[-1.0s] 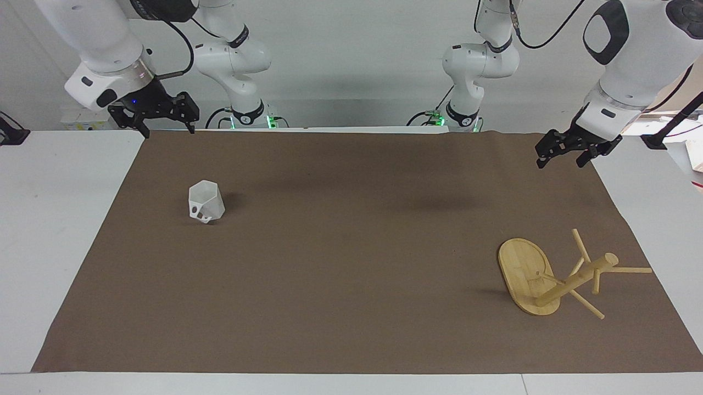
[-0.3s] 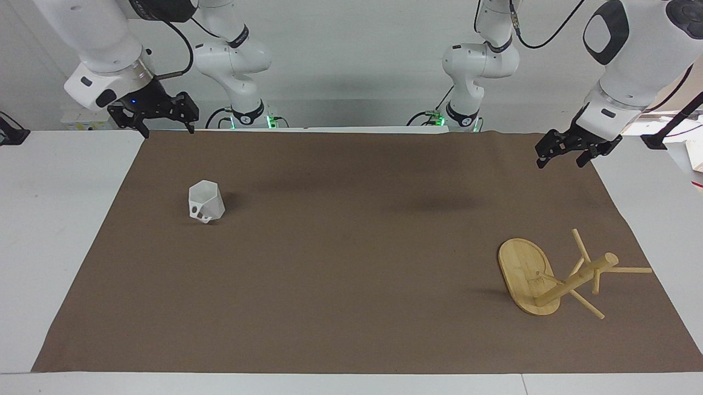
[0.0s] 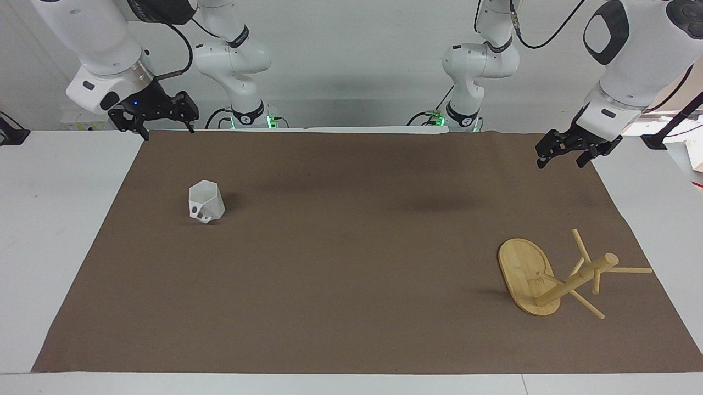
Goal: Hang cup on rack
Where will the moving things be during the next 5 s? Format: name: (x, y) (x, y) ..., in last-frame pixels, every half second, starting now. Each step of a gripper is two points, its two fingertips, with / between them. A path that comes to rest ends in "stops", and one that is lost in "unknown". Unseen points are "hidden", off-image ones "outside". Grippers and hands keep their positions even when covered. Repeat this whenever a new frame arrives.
white faceted cup: (205, 202) (205, 202) (205, 202) (205, 202) (205, 202) (206, 202) (208, 202) (219, 202) (244, 200) (291, 191) (332, 188)
robot's left gripper: (543, 165)/(579, 163) (543, 165)/(579, 163) (543, 165)/(579, 163) (543, 165)/(579, 163) (543, 165)/(579, 163) (543, 165)/(579, 163) (543, 165)/(579, 163) (541, 165)/(578, 163) (476, 171)/(514, 169) (376, 182)/(410, 178) (340, 175)/(373, 173)
robot's right gripper: (149, 137)/(190, 130) (131, 178)/(160, 149) (144, 213)/(157, 182) (178, 213)/(187, 187) (188, 213)/(197, 187) (199, 213)/(208, 188) (207, 215)/(215, 190) (221, 214)/(227, 191) (247, 212)/(249, 192) (305, 200)/(307, 176) (334, 204)/(337, 180)

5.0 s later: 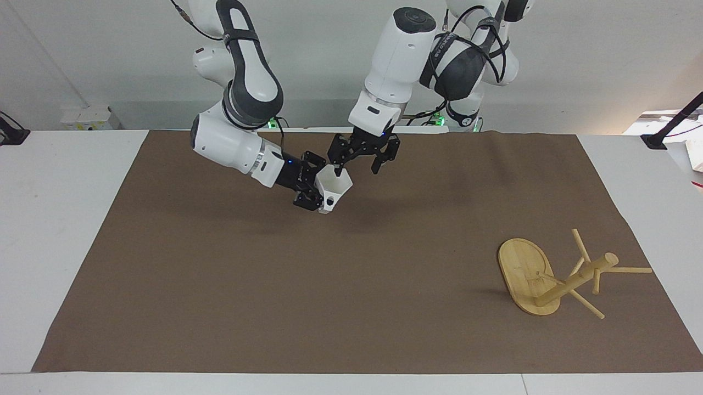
white faceted cup: (333, 188) (334, 189) (335, 189) (333, 189) (349, 201) (417, 243) (467, 260) (501, 262) (523, 266) (531, 271) (540, 281)
robot's left gripper: (339, 175)/(373, 173) (339, 181)/(371, 177) (339, 184)/(360, 181) (341, 184)/(345, 183) (355, 193)/(357, 192) (430, 237)/(431, 236) (472, 250)/(473, 250) (510, 251)/(510, 250) (524, 252)/(525, 251) (534, 254)/(536, 249) (529, 237)/(543, 219)
robot's right gripper: (335, 204)/(338, 180) (335, 205)/(338, 181) (337, 204)/(340, 180) (336, 205)/(339, 181) (333, 209)/(338, 179) (286, 205)/(290, 174) (215, 190)/(227, 159) (156, 151)/(190, 128) (138, 125)/(180, 119) (149, 126)/(190, 121) (149, 126)/(191, 121)

